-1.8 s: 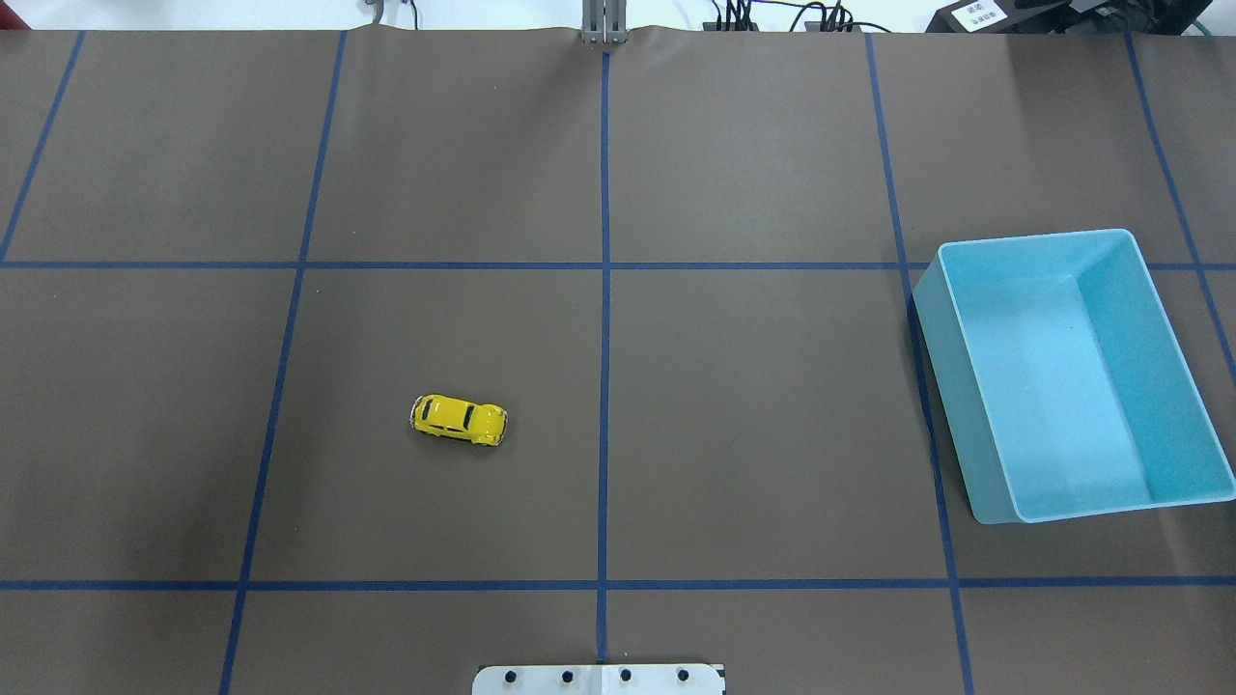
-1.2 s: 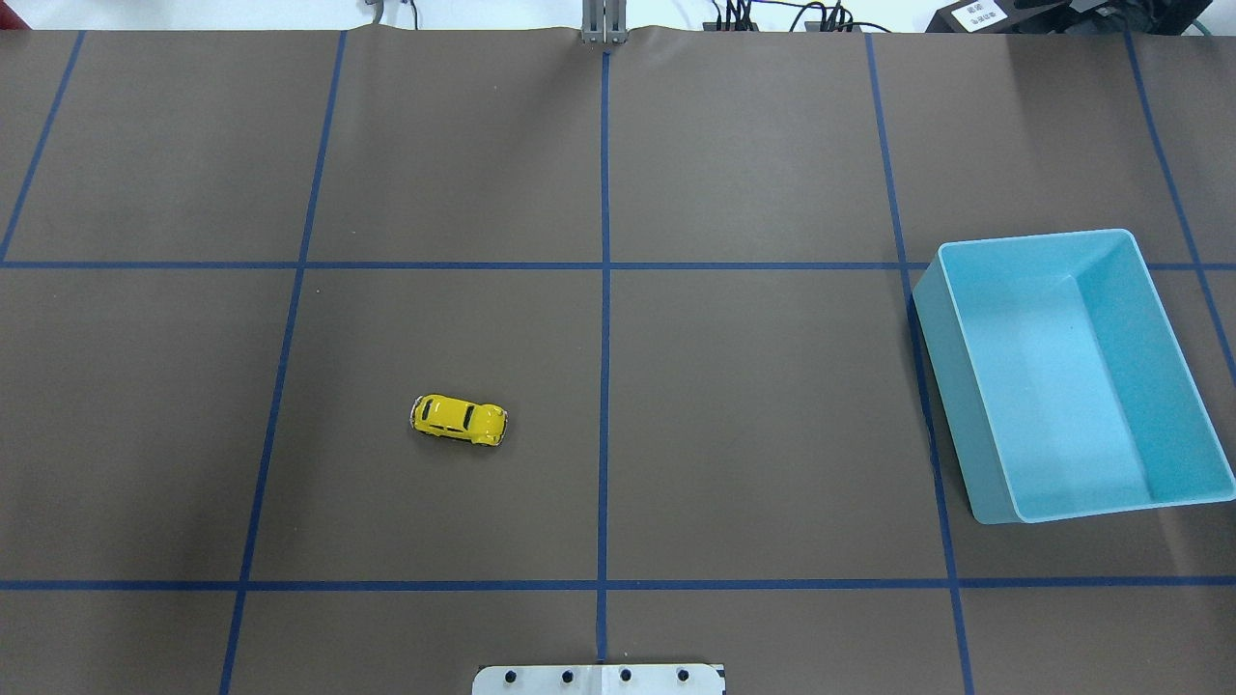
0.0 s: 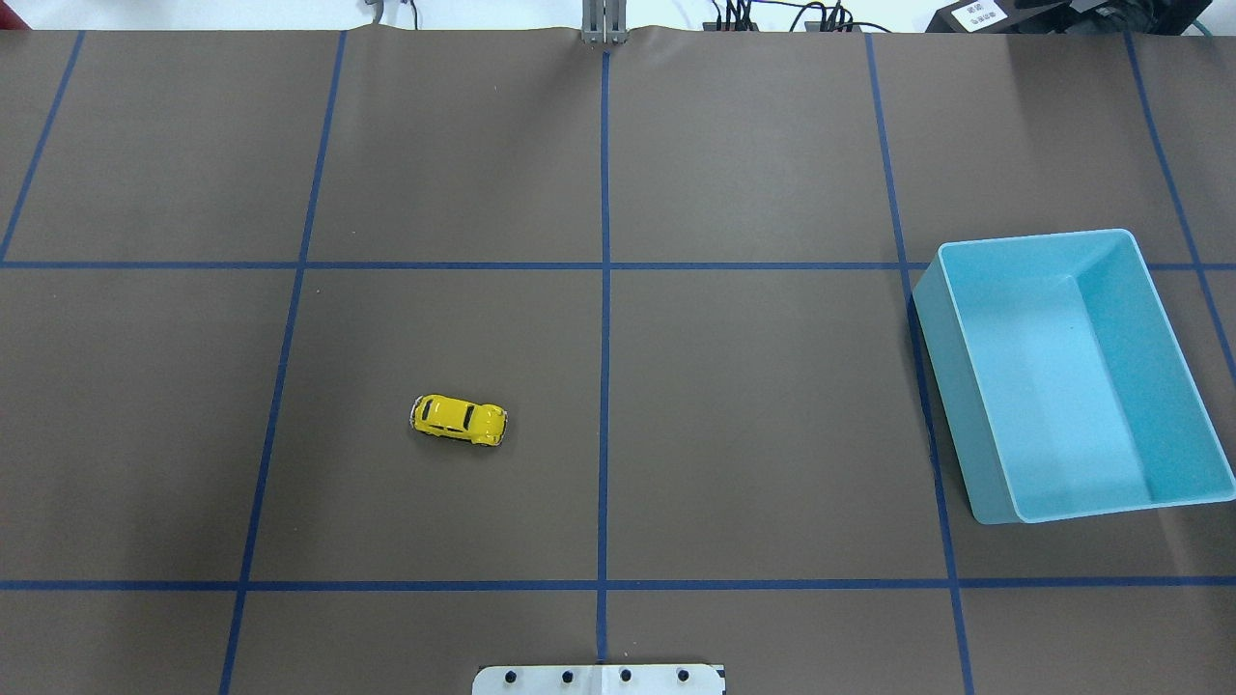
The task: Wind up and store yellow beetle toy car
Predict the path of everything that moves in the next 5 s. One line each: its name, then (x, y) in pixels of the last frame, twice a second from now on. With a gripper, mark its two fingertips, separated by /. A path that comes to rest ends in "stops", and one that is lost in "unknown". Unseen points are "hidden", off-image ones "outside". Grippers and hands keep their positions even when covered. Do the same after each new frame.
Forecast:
robot's left gripper: outside outside (35, 221)/(81, 269) (300, 291)/(323, 354) (454, 333)/(470, 403) (480, 373)/(490, 452) (463, 360)/(437, 435) (462, 362)/(443, 435) (481, 368)/(467, 439) (491, 391)/(475, 462) (491, 388)/(474, 454)

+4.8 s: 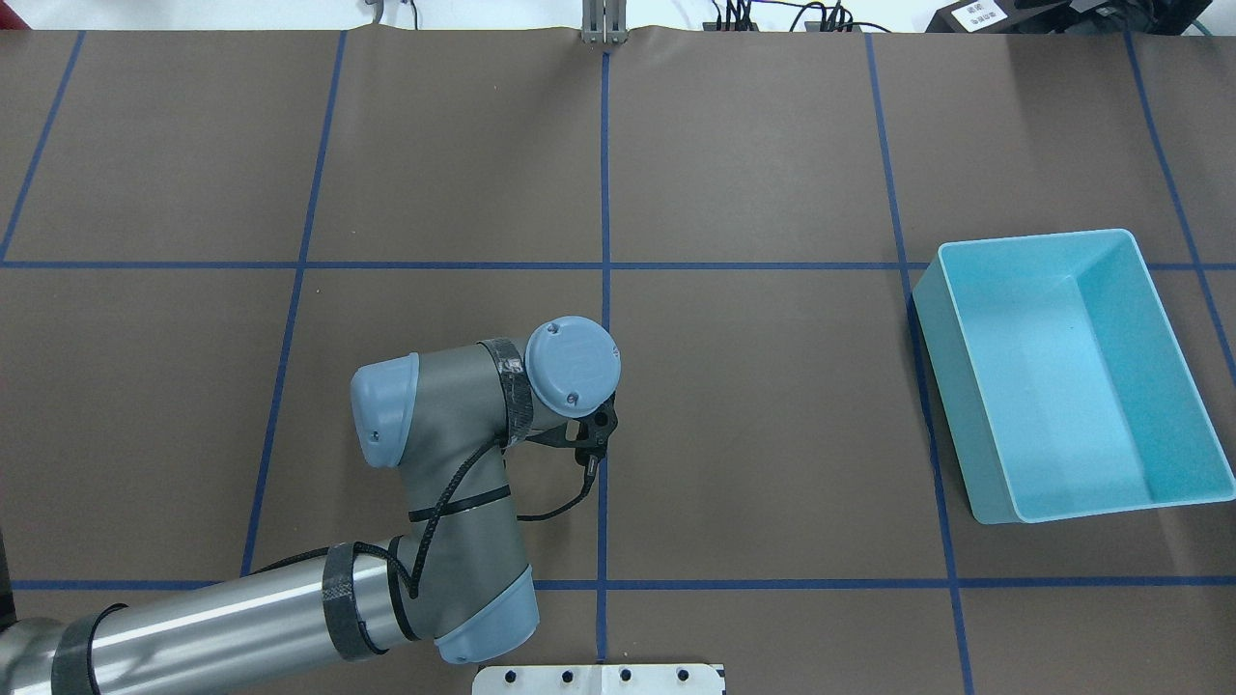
yellow beetle toy car: hidden hidden hidden hidden hidden (321, 325) (326, 341) (320, 348) (311, 355) stops
robot's left gripper: (492, 392)/(475, 461) (491, 386)/(476, 445) (489, 397)/(480, 435) (448, 369)/(441, 409) (377, 323)/(372, 364) (349, 302)/(341, 342) (352, 319)/(343, 358) (346, 327)/(337, 364) (336, 333)/(326, 370) stops

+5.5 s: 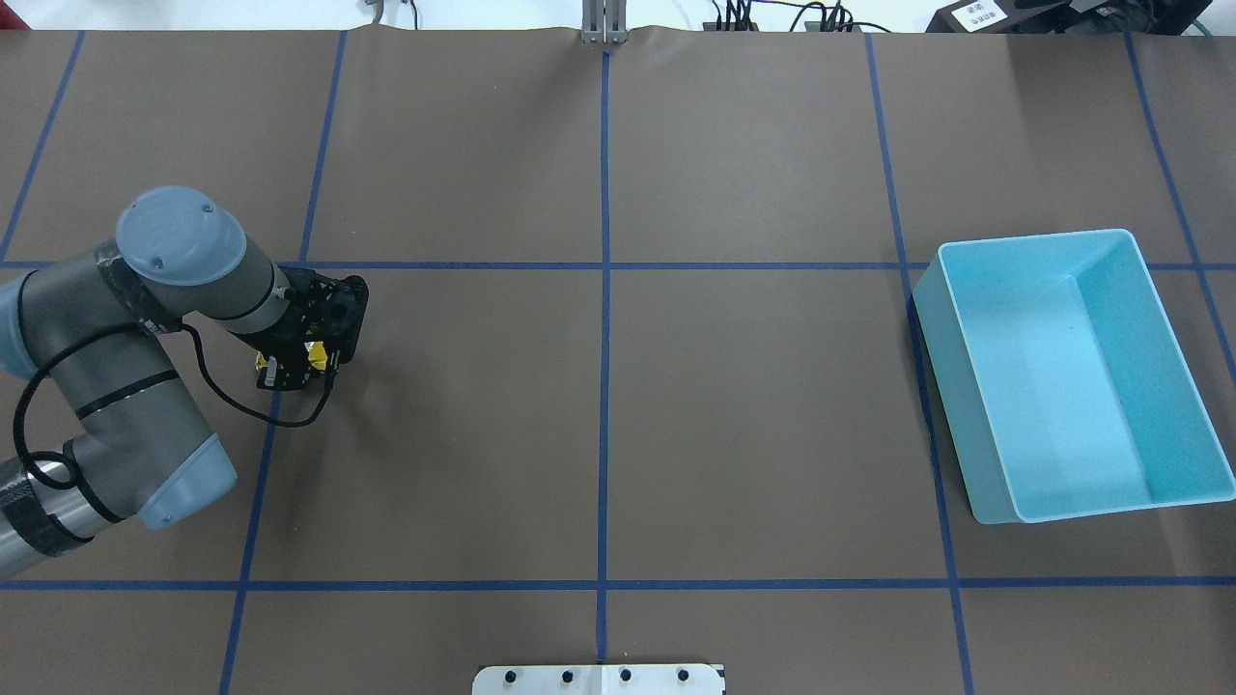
yellow beetle toy car: (299, 357) (289, 356) (278, 355) (264, 356) (250, 358) (234, 360) (216, 361) (198, 359) (181, 360) (167, 360) (155, 359)
robot's left gripper: (326, 336)/(316, 372) (317, 333)/(307, 369) (309, 335)/(300, 371) (296, 336)/(286, 371) (278, 340)/(267, 375) (263, 343)/(252, 378) (245, 345)/(232, 380) (229, 344)/(215, 378) (214, 344)/(199, 379) (200, 346)/(184, 381) (188, 345)/(172, 379)

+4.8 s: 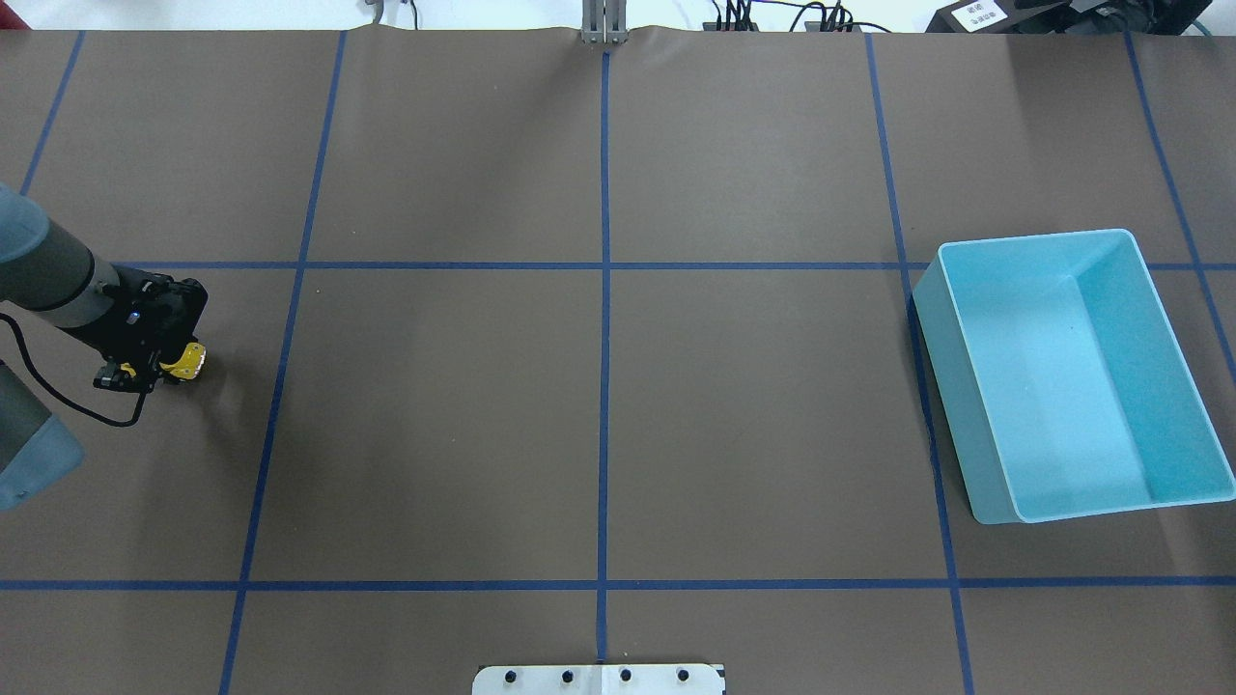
yellow beetle toy car: (160, 359) (144, 358) (127, 358) (133, 360) (235, 372) (479, 400) (722, 427) (854, 441) (908, 446) stops
robot's left gripper: (193, 345)/(178, 379) (175, 347)/(159, 382) (153, 344)/(135, 378) (149, 344)/(129, 380) (151, 327)/(117, 390) (140, 315)/(109, 379) (104, 282)/(98, 348) (13, 252)/(78, 284) outside/(19, 253) outside outside
robot's right gripper: outside outside outside outside outside outside outside outside outside (1191, 188)/outside (1003, 283)/(1055, 225)

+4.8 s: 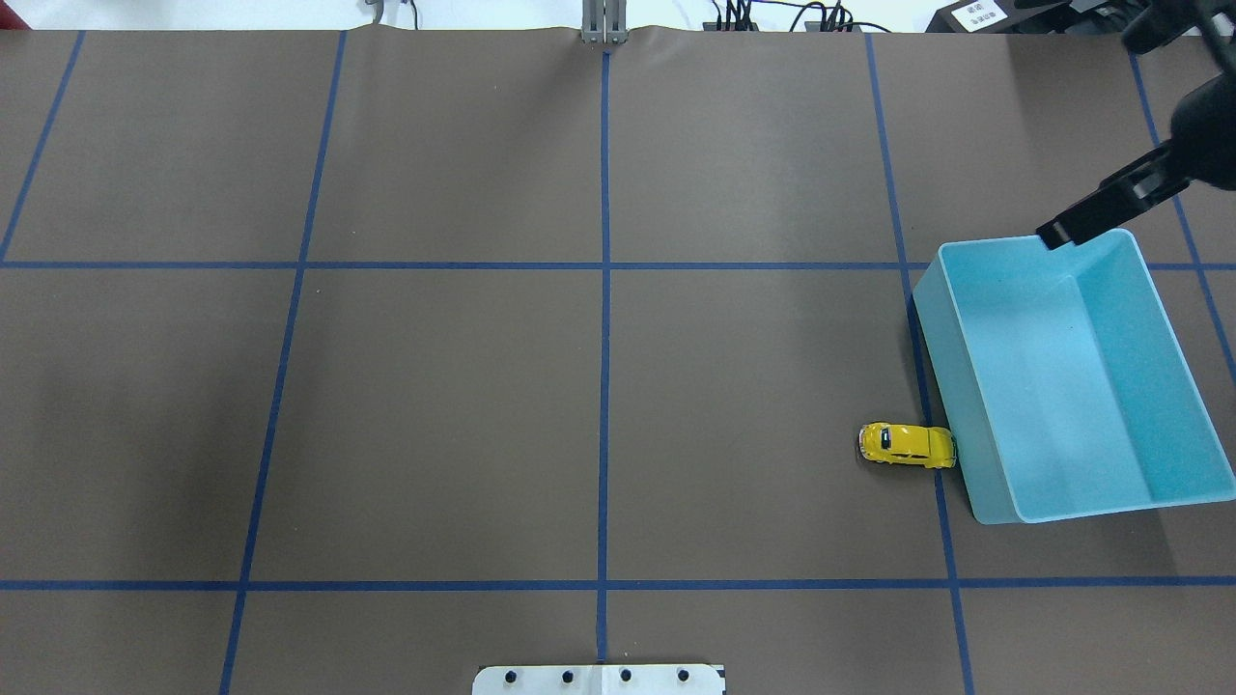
yellow beetle toy car: (908, 446) (908, 446) (908, 446) (908, 446) (908, 446) (908, 446) (906, 446) (891, 428) (902, 361) (1029, 348) (1085, 362)
robot's right gripper: (1048, 241)/(1113, 196) (954, 334)/(978, 257) (900, 418)/(902, 341) (904, 464)/(901, 390) (906, 464)/(901, 393) (908, 469)/(904, 400) (902, 474)/(898, 412) (890, 461)/(887, 424) (876, 379)/(876, 340) (1042, 375)/(1031, 334) (1103, 380)/(1086, 344)

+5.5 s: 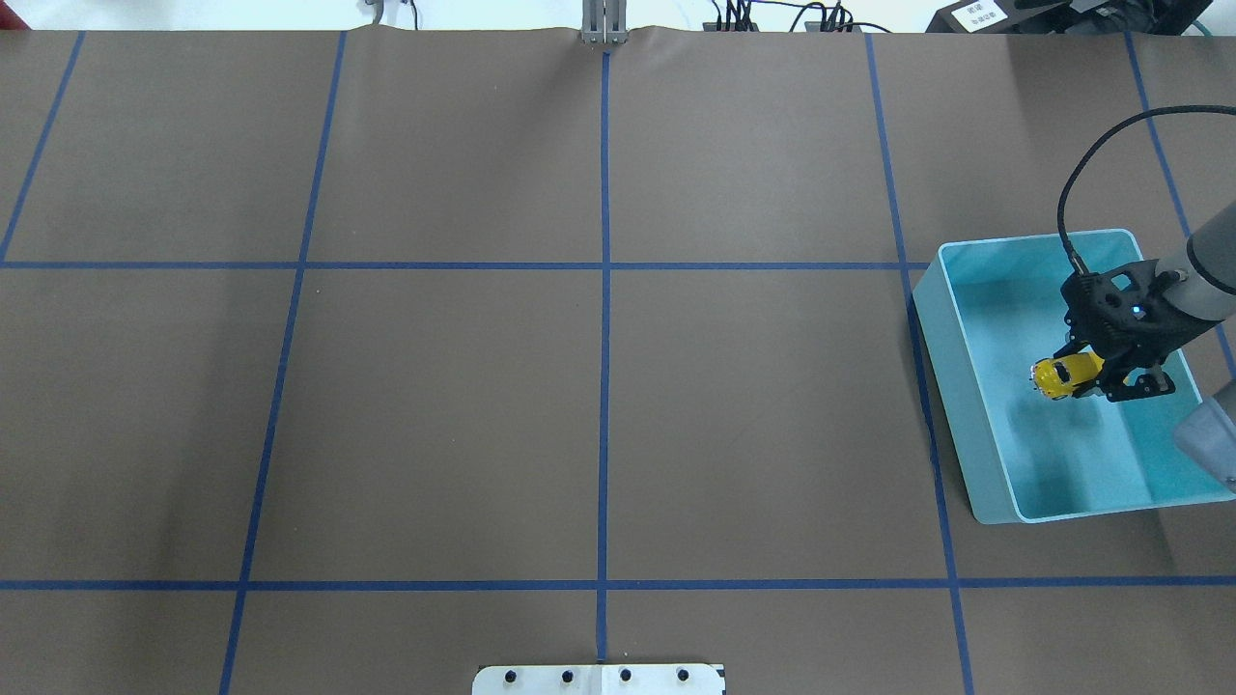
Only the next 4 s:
yellow beetle toy car: (1074, 375) (1039, 386) stops
robot's right gripper: (1078, 392)/(1060, 360) (1071, 407)/(1047, 364) (1105, 377)/(1080, 309) (1229, 259)/outside outside outside outside outside outside

